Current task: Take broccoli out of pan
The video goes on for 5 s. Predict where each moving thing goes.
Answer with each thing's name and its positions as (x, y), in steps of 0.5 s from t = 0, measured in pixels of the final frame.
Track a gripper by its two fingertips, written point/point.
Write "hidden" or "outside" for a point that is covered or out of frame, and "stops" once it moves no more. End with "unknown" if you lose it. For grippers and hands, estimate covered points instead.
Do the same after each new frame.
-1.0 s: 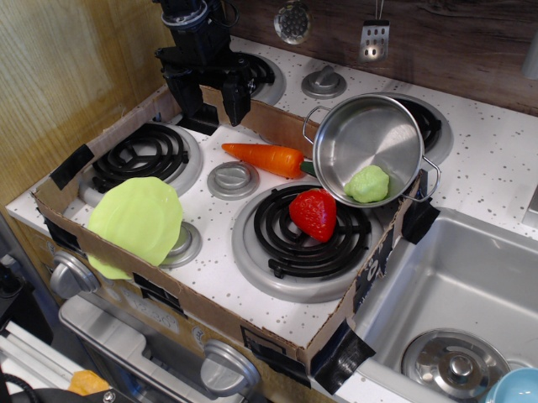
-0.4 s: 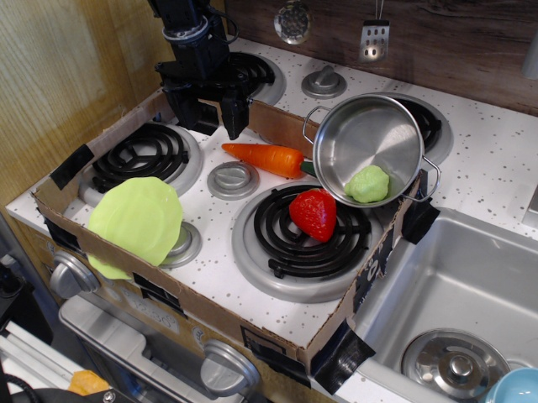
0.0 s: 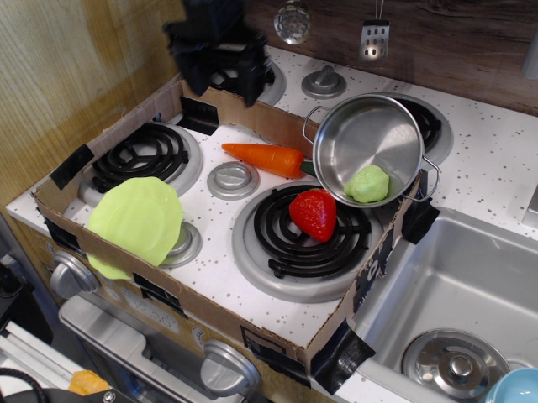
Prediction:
green toy broccoli: (367, 185) (367, 185) (367, 185) (367, 185) (367, 185) (370, 183) (368, 181) (360, 164) (335, 139) (278, 153) (222, 166)
black robot gripper: (199, 94)/(250, 106) (245, 106)/(305, 117) (295, 128)/(360, 138) (318, 149)/(383, 156) (324, 167)/(388, 172) (335, 185)/(398, 185) (347, 186)/(391, 186) (341, 164)/(381, 164) (319, 138)/(356, 139) (262, 150)/(297, 152) (206, 163)/(237, 165)

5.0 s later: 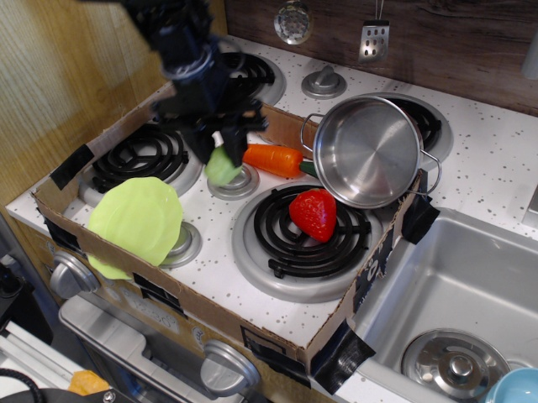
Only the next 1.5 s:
green toy broccoli: (222, 166) (216, 198) stops
black robot gripper: (206, 163)/(237, 165) (196, 190)/(233, 193) (184, 162)/(246, 165) (202, 132)/(264, 140)

